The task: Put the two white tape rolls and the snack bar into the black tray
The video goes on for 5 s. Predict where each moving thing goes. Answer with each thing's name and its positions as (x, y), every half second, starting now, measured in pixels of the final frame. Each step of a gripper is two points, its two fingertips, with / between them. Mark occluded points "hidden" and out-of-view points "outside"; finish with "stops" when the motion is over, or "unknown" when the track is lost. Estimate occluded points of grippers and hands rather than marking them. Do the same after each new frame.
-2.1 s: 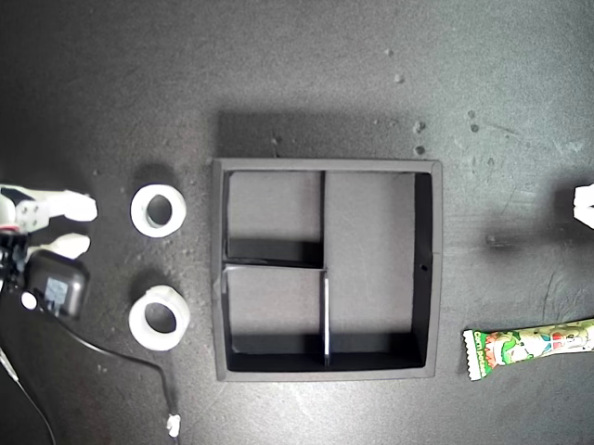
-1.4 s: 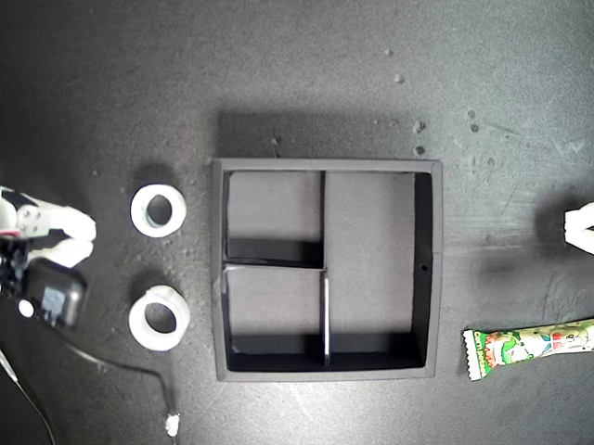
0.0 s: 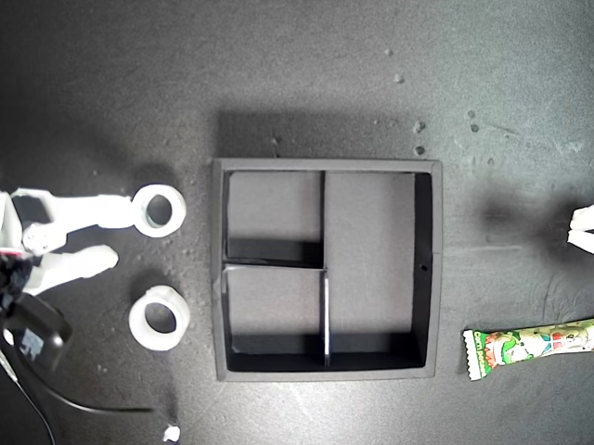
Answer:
small white tape roll: (158, 210) (158, 210) (158, 210) (158, 210) (158, 210) (158, 210) (142, 207) (171, 236) (232, 286) hidden hidden
robot's left gripper: (117, 251)/(127, 228) (129, 255)/(138, 237) (128, 264)/(137, 242) (133, 248)/(150, 221) (137, 252)/(152, 228) (139, 249)/(154, 226) (138, 228)/(140, 224) (166, 239)/(168, 236) (224, 318)/(227, 316) (252, 352)/(255, 350) (262, 354)/(276, 343)
robot's right gripper: (571, 235)/(572, 235) (552, 265)/(552, 265) (552, 244)/(553, 243) (547, 289)/(546, 276) (557, 308)/(558, 292) (558, 307)/(559, 289) outside (563, 346)/(558, 314) (557, 418)/(543, 375) (549, 372)/(540, 334) (541, 382)/(530, 342)

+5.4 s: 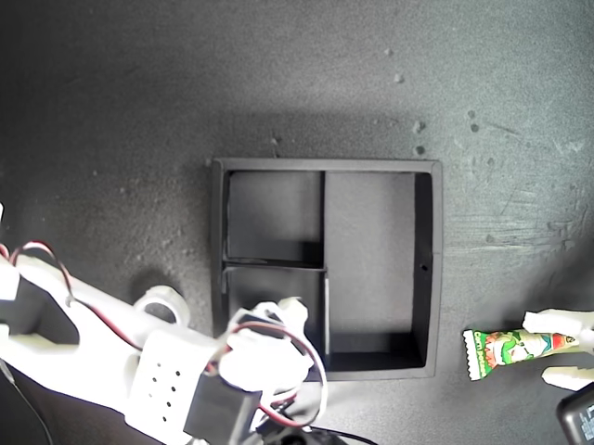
large white tape roll: (159, 318) (159, 318) (159, 318) (159, 318) (159, 318) (151, 309) (160, 267) (191, 223) hidden hidden (265, 226)
green wrapped snack bar: (553, 340) (551, 335) (546, 326) (532, 298) (495, 307) (473, 311) (476, 309) (469, 299) (439, 274) (408, 250) (385, 247)
robot's left gripper: (259, 340)/(277, 324) (169, 370)/(186, 353) (138, 386)/(155, 369) (124, 347)/(139, 328) (133, 348)/(148, 329) (144, 331)/(147, 328) (133, 299)/(134, 297) (203, 245)/(205, 243) (230, 233)/(232, 231) (239, 244)/(242, 242) (225, 237)/(239, 221)
robot's right gripper: (548, 385)/(537, 350) (547, 352)/(546, 343) (533, 342)/(532, 338) (513, 312)/(514, 308) (463, 351)/(464, 347) (452, 328)/(453, 324) (469, 333)/(471, 330) (472, 313)/(472, 309) (444, 273)/(442, 271) (403, 268)/(390, 261) (438, 271)/(415, 254)

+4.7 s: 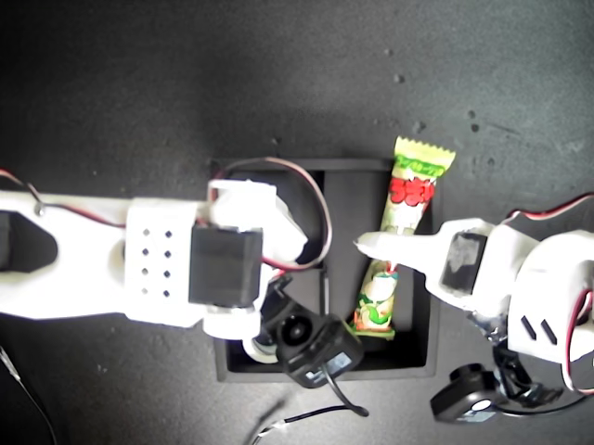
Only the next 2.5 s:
green wrapped snack bar: (395, 240) (379, 252) stops
robot's left gripper: (239, 244)/(254, 228) (149, 223)/(153, 216) (76, 260)/(76, 260) (80, 254)/(81, 253) (75, 250)/(75, 249) (74, 247)/(74, 247)
robot's right gripper: (412, 266)/(378, 248) (539, 303)/(538, 301) (561, 279)/(561, 279) (561, 240)/(561, 240) (584, 232)/(584, 232) outside

